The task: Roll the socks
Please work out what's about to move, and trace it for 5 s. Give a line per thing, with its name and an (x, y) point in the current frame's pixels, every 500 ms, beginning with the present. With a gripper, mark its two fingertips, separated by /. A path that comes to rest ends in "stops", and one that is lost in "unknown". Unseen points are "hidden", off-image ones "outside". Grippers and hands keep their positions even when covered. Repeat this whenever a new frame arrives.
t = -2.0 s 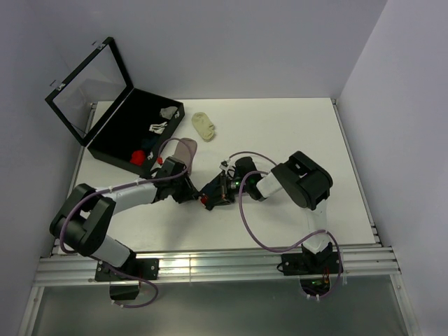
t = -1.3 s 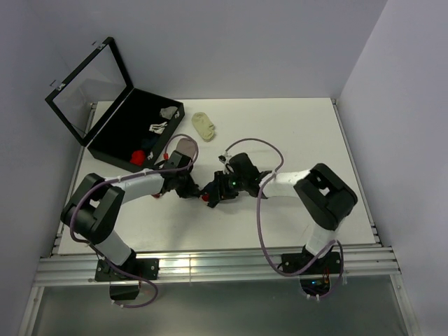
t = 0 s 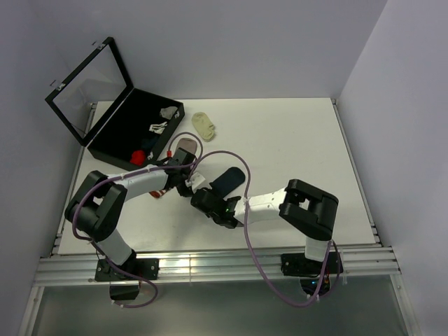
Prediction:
robot's left gripper: (198, 194)/(199, 193) (185, 200)/(200, 190) (191, 200)/(204, 192) (199, 201)/(204, 198) (202, 199)/(204, 198) (202, 198)/(204, 197) (202, 197)/(204, 196) (190, 192)/(202, 188) (182, 196)/(199, 190) (190, 200)/(204, 194) (201, 196)/(204, 195)
robot's right gripper: (209, 201)/(209, 201) (210, 202)/(210, 202) (211, 206)/(211, 206) (211, 208)/(211, 208) (215, 203)/(219, 202) (208, 204)/(215, 198) (212, 205)/(212, 205) (210, 206)/(210, 206) (210, 206)/(210, 206) (210, 206)/(210, 206) (212, 203)/(213, 204)

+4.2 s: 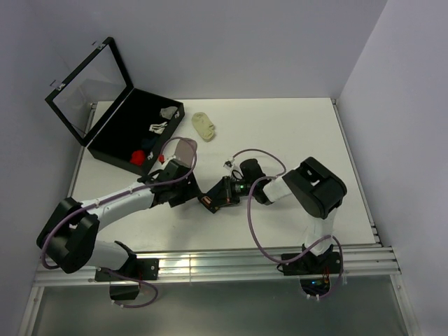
robot's left gripper: (185, 200)/(201, 193) (195, 199)/(205, 194) (202, 196)/(204, 195) (202, 196)/(204, 195) (201, 196)/(204, 195) (201, 196)/(204, 195) (192, 201)/(201, 196) (187, 202)/(201, 193) (195, 200)/(208, 193) (203, 198)/(210, 195) (206, 197)/(210, 195)
robot's right gripper: (210, 206)/(210, 206) (210, 206)/(210, 206) (214, 202)/(219, 202) (209, 201)/(216, 196) (208, 209)/(215, 203) (209, 208)/(213, 205) (211, 208)/(211, 208) (215, 207)/(215, 207) (217, 208)/(217, 208) (218, 207)/(219, 207) (217, 197)/(224, 195)

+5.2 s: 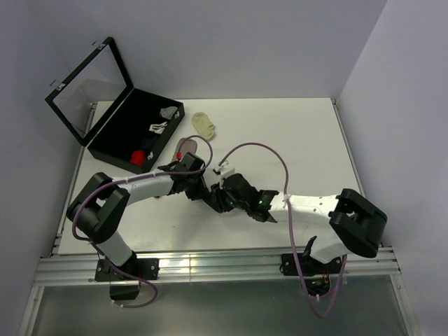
navy sock: (220, 195) (220, 195) (218, 195) (215, 196) (214, 197) (214, 197) (213, 197) (212, 198) (212, 198) (211, 197) (209, 200)
robot's left gripper: (206, 197)/(210, 195) (206, 196)/(210, 195) (199, 195)/(210, 191) (181, 192)/(195, 183) (191, 199)/(205, 192) (199, 198)/(208, 193) (204, 193)/(210, 191) (206, 192)/(212, 190) (203, 192)/(213, 189) (184, 191)/(199, 183) (192, 198)/(205, 191)
robot's right gripper: (213, 202)/(221, 197) (212, 206)/(218, 201) (214, 201)/(214, 201) (213, 203)/(214, 203) (212, 203)/(212, 203) (211, 203)/(212, 203) (214, 198)/(220, 195) (209, 205)/(216, 199) (213, 200)/(213, 200) (212, 199)/(212, 199) (209, 202)/(209, 202)

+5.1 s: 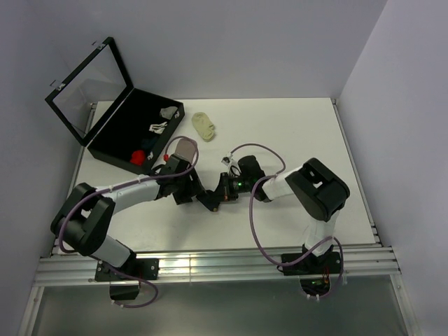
navy sock: (209, 200) (210, 200) (210, 200) (209, 199) (207, 198) (205, 200) (208, 201) (210, 200) (214, 198) (221, 196) (225, 194)
robot's left gripper: (192, 200)/(206, 192) (200, 197)/(210, 192) (200, 196)/(210, 192) (196, 196)/(210, 191) (182, 195)/(196, 186) (191, 200)/(203, 192) (200, 201)/(211, 193) (206, 198)/(213, 193) (209, 195)/(214, 192) (215, 193)/(224, 190) (218, 191)/(226, 189)
robot's right gripper: (209, 202)/(209, 202) (212, 199)/(216, 198) (208, 206)/(217, 200) (212, 204)/(212, 204) (211, 202)/(212, 202) (209, 203)/(210, 203) (212, 204)/(212, 204) (213, 203)/(213, 204) (215, 200)/(219, 202) (232, 190)/(238, 190) (248, 186)/(254, 187)

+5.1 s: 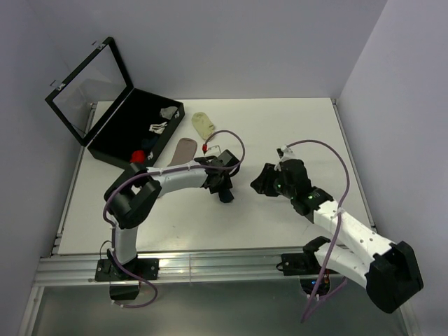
navy sock: (225, 193) (205, 174) (163, 138) (135, 130) (132, 133) (132, 136) (132, 136) (132, 136) (132, 136) (132, 136) hidden
robot's left gripper: (219, 191)/(227, 189) (202, 178)/(209, 177) (149, 124)/(155, 121) (128, 128)/(134, 125) (123, 128)/(129, 126) (128, 133)/(134, 131) (130, 134)/(136, 132) (133, 140)/(138, 138) (131, 141)/(140, 137) (123, 129)/(139, 123) (171, 137)/(189, 136)
robot's right gripper: (252, 184)/(258, 184) (263, 180)/(271, 180) (268, 172)/(285, 172) (269, 168)/(288, 169) (266, 168)/(284, 169) (264, 167)/(283, 168) (264, 166)/(282, 167) stops

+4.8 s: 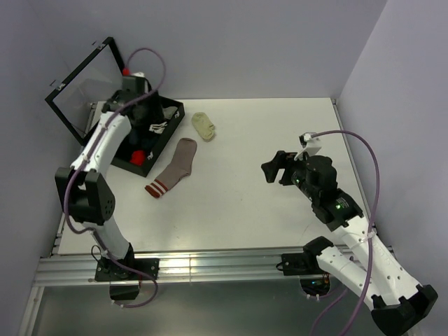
brown sock with striped cuff: (174, 168) (174, 168) (182, 171) (222, 189) (226, 191) (226, 191) (226, 188) (229, 180) stops
robot's left gripper: (144, 122)/(162, 118) (176, 152)/(192, 150) (194, 165)/(210, 164) (237, 189)/(254, 189) (217, 177)/(232, 176) (194, 186)/(206, 185) (197, 195)/(210, 194) (183, 170)/(199, 164) (162, 178)/(180, 169) (161, 184)/(180, 176) (162, 184)/(182, 175)
robot's right gripper: (263, 164)/(283, 164) (261, 171)/(278, 170) (260, 178)/(276, 176) (263, 179)/(279, 177) (260, 180)/(270, 181) (250, 181)/(256, 183) (246, 164)/(251, 165) (224, 155)/(234, 154) (201, 198)/(210, 193) (206, 207)/(213, 202) (205, 209)/(211, 204)

